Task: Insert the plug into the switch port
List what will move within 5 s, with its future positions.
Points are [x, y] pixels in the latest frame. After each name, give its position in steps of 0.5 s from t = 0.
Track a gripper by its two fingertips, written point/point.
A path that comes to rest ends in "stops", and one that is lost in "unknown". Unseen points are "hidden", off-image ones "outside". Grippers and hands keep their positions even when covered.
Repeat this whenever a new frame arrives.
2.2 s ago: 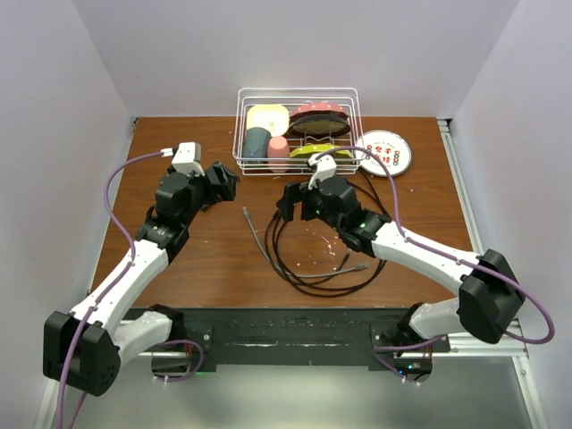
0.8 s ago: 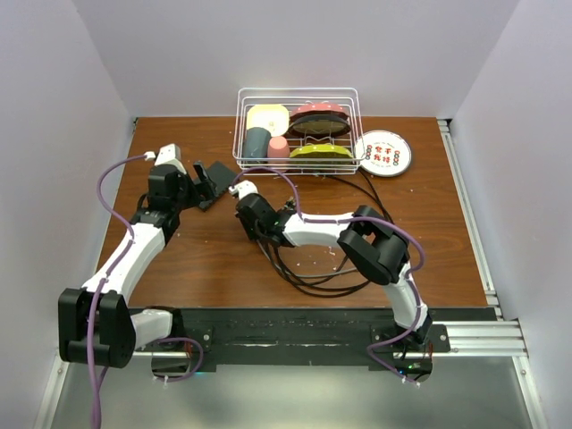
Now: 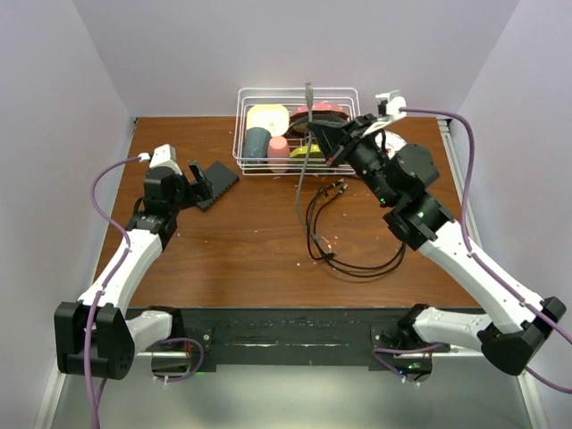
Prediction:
grey ethernet cable: [303, 172] [316, 166] [314, 182] [315, 238] [314, 255] [309, 250] [309, 251] [309, 251] [306, 246] stops
short black cable: [309, 231] [277, 239] [267, 241] stops
robot's left gripper: [181, 192]/[209, 183] [178, 192]/[206, 182] [180, 190]/[208, 182] [206, 190]/[229, 188] [235, 191]/[247, 195] [239, 192]/[249, 198] [251, 197]/[252, 198] [255, 198]/[255, 198] [249, 185]/[249, 185] stops
robot's right gripper: [311, 122]/[311, 122] [314, 123]/[314, 123] [318, 135]/[318, 135] [278, 226]/[278, 226] [269, 226]/[269, 226] [266, 215]/[266, 215] [267, 216]/[267, 216] [261, 219]/[273, 207] [250, 216]/[267, 201] [253, 203]/[267, 193] [253, 199]/[259, 194]

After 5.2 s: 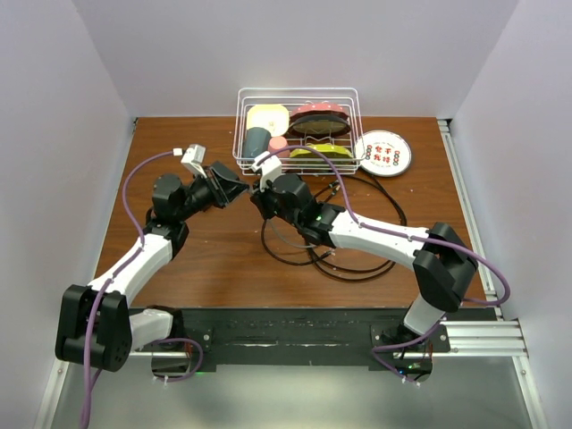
black network switch: [215, 185] [215, 185] [215, 185] [215, 185] [215, 185] [214, 186] [211, 188] [208, 208] [208, 229] [209, 232] [210, 236]
grey ethernet cable: [302, 245] [302, 248] [306, 248] [305, 247] [308, 246] [308, 245] [308, 247] [307, 249] [309, 258] [306, 266] [303, 272]
robot's left gripper: [247, 184]/[247, 184] [224, 177]/[245, 180] [233, 180]/[250, 195] [235, 180]/[251, 197] [212, 173]/[235, 170] [204, 147]/[224, 139] [210, 163]/[224, 159] [208, 183]/[219, 180] [208, 208]/[222, 202] [187, 211]/[208, 201] [186, 226]/[205, 216]
robot's right gripper: [254, 196]/[254, 196] [260, 203]/[260, 203] [269, 216]/[269, 216] [269, 216]/[269, 216] [273, 212]/[273, 212] [271, 212]/[271, 212] [270, 213]/[270, 213] [268, 216]/[268, 216] [257, 235]/[257, 235] [250, 253]/[250, 253] [249, 259]/[249, 259]

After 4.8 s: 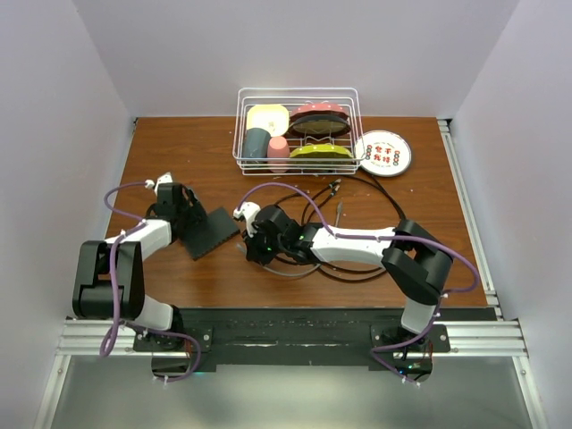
robot's left gripper: [183, 224]/[202, 214] [192, 235]/[210, 225] [197, 237]/[214, 228] [196, 236]/[214, 227] [200, 225]/[218, 219] [202, 231]/[219, 225] [197, 223]/[215, 218] [223, 224]/[236, 222] [234, 225]/[240, 225] stops
robot's right gripper: [248, 258]/[248, 258] [249, 261]/[249, 261] [240, 259]/[240, 259] [246, 259]/[246, 259] [252, 262]/[252, 262] [248, 267]/[248, 267] [248, 266]/[248, 266] [240, 247]/[240, 247] [241, 243]/[241, 243] [234, 247]/[254, 230] [244, 240]/[259, 225]

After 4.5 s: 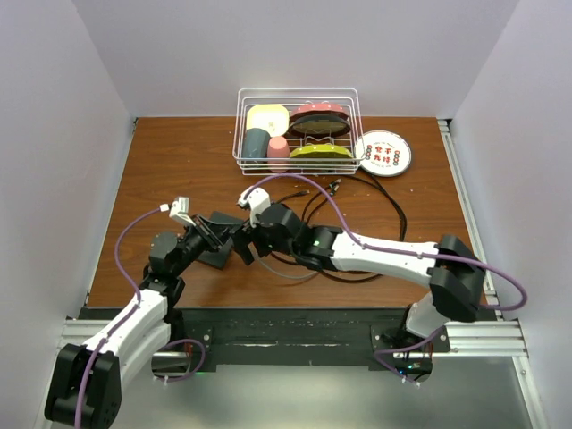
robot's left gripper: [237, 224]/[237, 224] [237, 225]/[237, 225] [238, 226]/[238, 226] [238, 227]/[238, 227] [238, 226]/[238, 226] [219, 206]/[238, 202] [197, 231]/[217, 222] [204, 233]/[222, 227] stops
robot's right gripper: [236, 247]/[257, 228] [242, 242]/[257, 227] [240, 244]/[248, 236] [237, 246]/[242, 240] [240, 242]/[240, 242] [246, 239]/[246, 239] [258, 256]/[258, 256] [251, 270]/[251, 270] [249, 266]/[249, 266] stops

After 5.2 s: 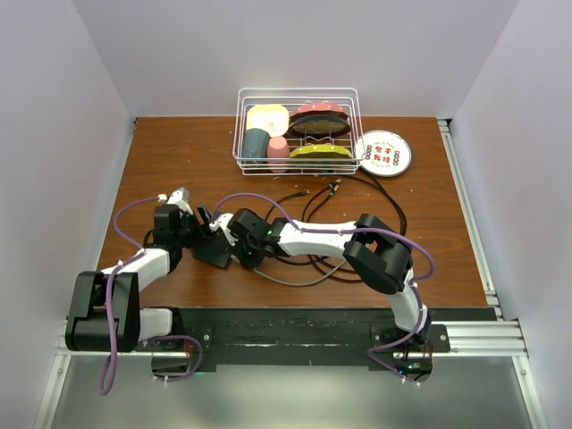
robot's left gripper: [205, 233]/[222, 227] [206, 234]/[223, 228] [207, 235]/[222, 230] [207, 233]/[220, 228] [206, 233]/[218, 229] [207, 230]/[219, 226] [199, 237]/[219, 230] [192, 229]/[213, 220] [206, 222]/[226, 218] [253, 199]/[271, 202] [277, 194]/[294, 200]
robot's right gripper: [245, 266]/[245, 266] [244, 267]/[244, 267] [243, 266]/[243, 266] [241, 266]/[241, 266] [239, 264]/[239, 264] [238, 263]/[238, 263] [235, 261]/[241, 255] [229, 235]/[254, 218] [262, 206]/[290, 201] [298, 202]/[326, 201] [311, 206]/[339, 206]

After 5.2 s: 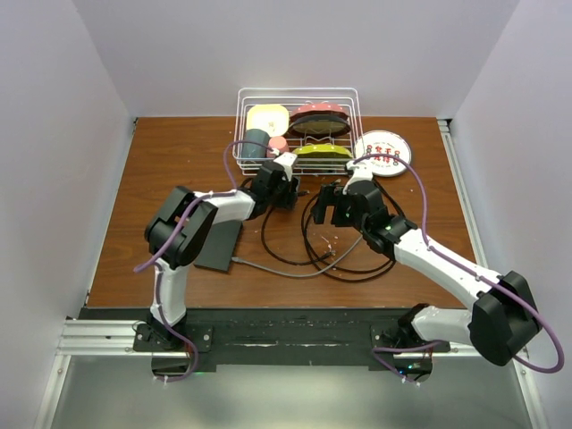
short black cable: [267, 241] [283, 253] [280, 260] [279, 276] [280, 276] [279, 276] [279, 276] [281, 280] [284, 283] [293, 290] [296, 295]
robot's left gripper: [281, 193]/[296, 198] [289, 194]/[289, 194] [266, 184]/[266, 184] [254, 221]/[254, 221] [256, 215]/[256, 215] [256, 215]/[256, 215] [254, 216]/[254, 216] [248, 217]/[260, 219] [240, 208]/[259, 213] [252, 199]/[264, 213] [267, 220]/[270, 241]
robot's right gripper: [312, 210]/[340, 209] [313, 208]/[341, 207] [298, 210]/[322, 205] [278, 214]/[291, 208] [258, 228]/[266, 224] [252, 215]/[256, 213] [254, 211]/[254, 211] [256, 209]/[256, 209] [259, 219]/[259, 219] [266, 236]/[266, 236] [271, 248]/[271, 248]

